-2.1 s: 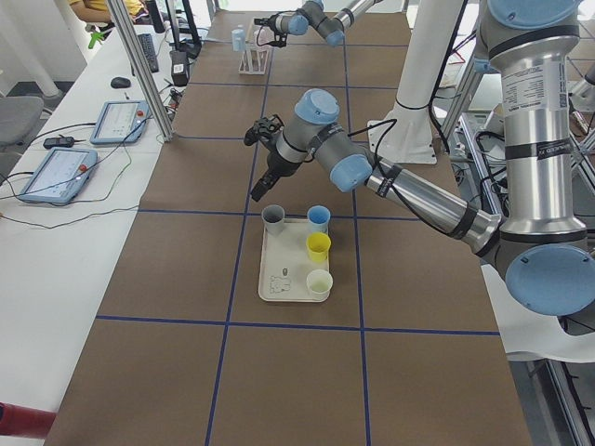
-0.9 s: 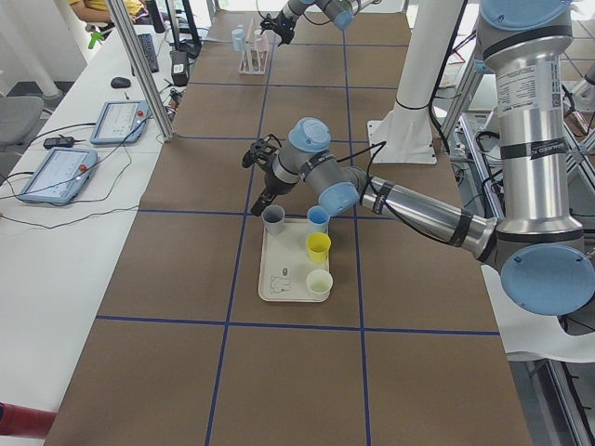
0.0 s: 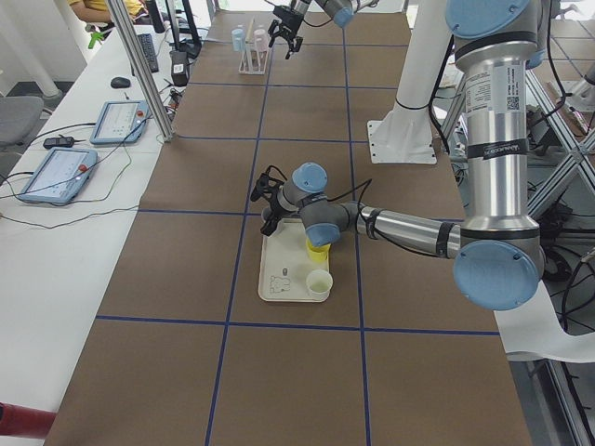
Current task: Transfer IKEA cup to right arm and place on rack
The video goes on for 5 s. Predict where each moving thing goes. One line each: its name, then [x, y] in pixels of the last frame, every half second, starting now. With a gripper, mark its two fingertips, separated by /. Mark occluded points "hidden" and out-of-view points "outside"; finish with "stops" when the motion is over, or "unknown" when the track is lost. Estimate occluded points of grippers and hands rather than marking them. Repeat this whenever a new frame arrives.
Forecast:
grey cup: [273, 219] [273, 219] [273, 219] [273, 218] [270, 211] [268, 204] hidden hidden hidden hidden hidden
robot's left gripper: [263, 231]/[273, 209] [258, 233]/[268, 213] [263, 229]/[269, 216] [267, 224]/[268, 222] [267, 221]/[267, 221] [269, 187]/[269, 187] [278, 126]/[278, 126] [294, 94]/[294, 93] [303, 89]/[303, 88] [307, 90]/[307, 90] [306, 94]/[306, 93]
robot's right gripper: [287, 59]/[271, 48] [291, 62]/[275, 53] [292, 63]/[276, 54] [292, 63]/[276, 54] [292, 63]/[276, 54] [291, 74]/[274, 67] [298, 91]/[279, 86] [311, 97]/[291, 92] [317, 97]/[296, 93] [319, 96]/[298, 93] [322, 95]/[300, 92]

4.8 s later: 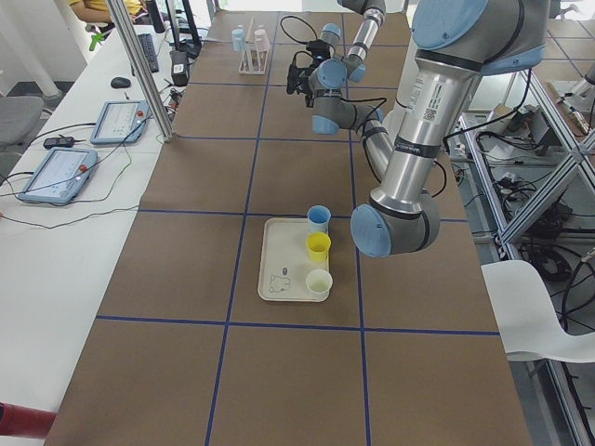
grey cup: hidden hidden hidden hidden hidden hidden [273, 80] [263, 54] [254, 29] [244, 4] [241, 6]
robot's left gripper: [307, 93]/[307, 92] [306, 96]/[306, 96] [306, 97]/[306, 97] [306, 97]/[306, 97] [305, 101]/[306, 91] [297, 122]/[302, 98] [287, 154]/[297, 132] [277, 188]/[293, 168] [268, 214]/[288, 194] [268, 221]/[289, 201] [270, 222]/[290, 202]
robot's right gripper: [321, 96]/[299, 93] [323, 95]/[301, 92] [323, 95]/[302, 92] [322, 94]/[304, 91] [320, 95]/[305, 93] [307, 95]/[293, 92] [284, 87]/[271, 81] [269, 59]/[257, 50] [261, 20]/[249, 11] outside outside

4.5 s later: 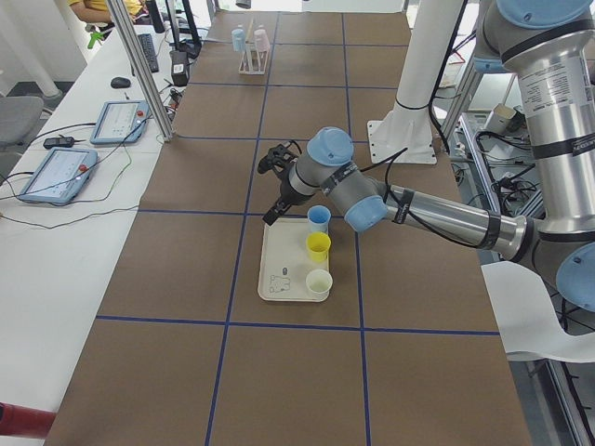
grey cup: [244, 2] [241, 6] [238, 10] [236, 14] [237, 17] [238, 20] [239, 23] [240, 26] stops
robot's right gripper: outside outside [238, 4]/[228, 6] [239, 5]/[230, 8] [241, 6]/[232, 9] stops

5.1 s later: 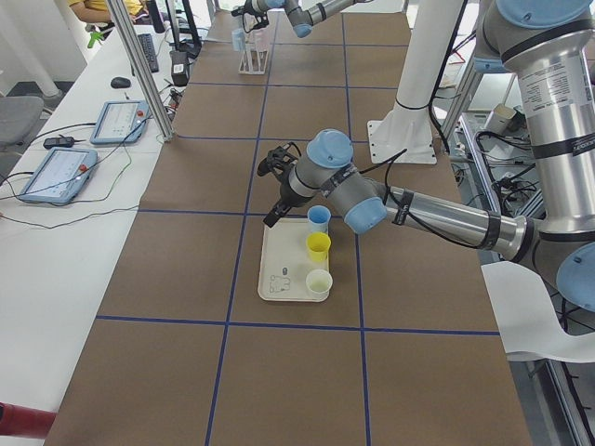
robot's left gripper: [269, 223]/[289, 202] [269, 223]/[288, 202] [269, 223]/[289, 202] [269, 223]/[288, 202] [268, 222]/[288, 202] [268, 223]/[288, 203] [269, 230]/[286, 208] [268, 265]/[283, 241] [280, 288]/[292, 263] [298, 297]/[310, 272] [307, 298]/[317, 278]
robot's right gripper: [242, 10]/[233, 14] [242, 10]/[233, 15] [243, 11]/[233, 15] [245, 10]/[232, 15] [243, 11]/[230, 13] [248, 25]/[233, 18] [263, 37]/[248, 25] [277, 42]/[263, 33] [284, 48]/[270, 40] stops

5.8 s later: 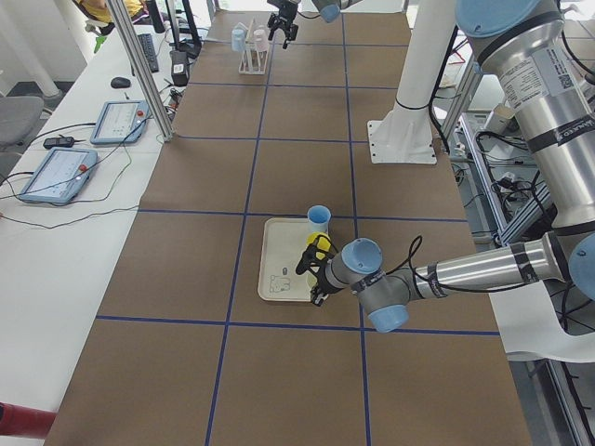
cream cup: [318, 282] [309, 255] [300, 228] [295, 213] hidden hidden hidden hidden hidden hidden hidden
robot's left gripper: [313, 292]/[314, 290] [311, 283]/[312, 283] [297, 254]/[297, 253] [290, 184]/[290, 183] [296, 131]/[296, 130] [309, 91]/[309, 91] [315, 84]/[316, 83] [315, 82]/[315, 81] [314, 86]/[314, 85] stops
robot's right gripper: [284, 49]/[271, 41] [284, 49]/[270, 41] [285, 53]/[270, 46] [294, 66]/[277, 61] [311, 85]/[292, 81] [326, 85]/[304, 84] [328, 85]/[307, 83] [333, 86]/[310, 84] stops

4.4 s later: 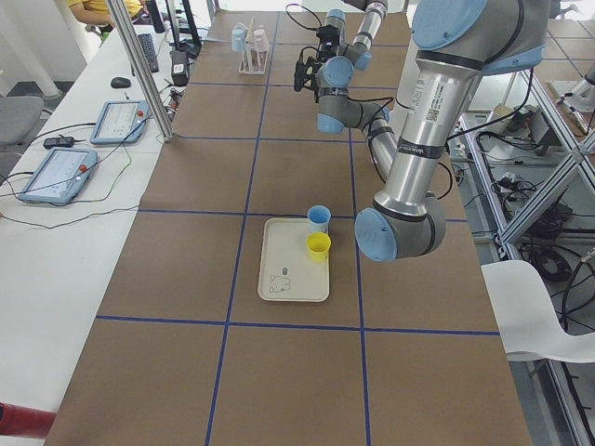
cream cup: hidden hidden hidden hidden hidden hidden hidden [254, 55] [248, 43] [239, 25] [233, 13]
robot's left gripper: [316, 87]/[316, 86] [317, 87]/[317, 86] [318, 86]/[318, 86] [318, 86]/[318, 86] [318, 89]/[319, 83] [316, 98]/[318, 76] [300, 117]/[305, 92] [284, 157]/[296, 136] [269, 192]/[288, 173] [269, 198]/[287, 178] [269, 198]/[287, 178]
robot's right gripper: [334, 83]/[311, 81] [334, 83]/[311, 81] [333, 83]/[311, 81] [326, 84]/[311, 82] [325, 84]/[310, 82] [322, 83]/[307, 81] [300, 83]/[286, 79] [273, 69]/[260, 63] [251, 39]/[239, 31] [239, 13]/[229, 8] [236, 5]/[226, 4]

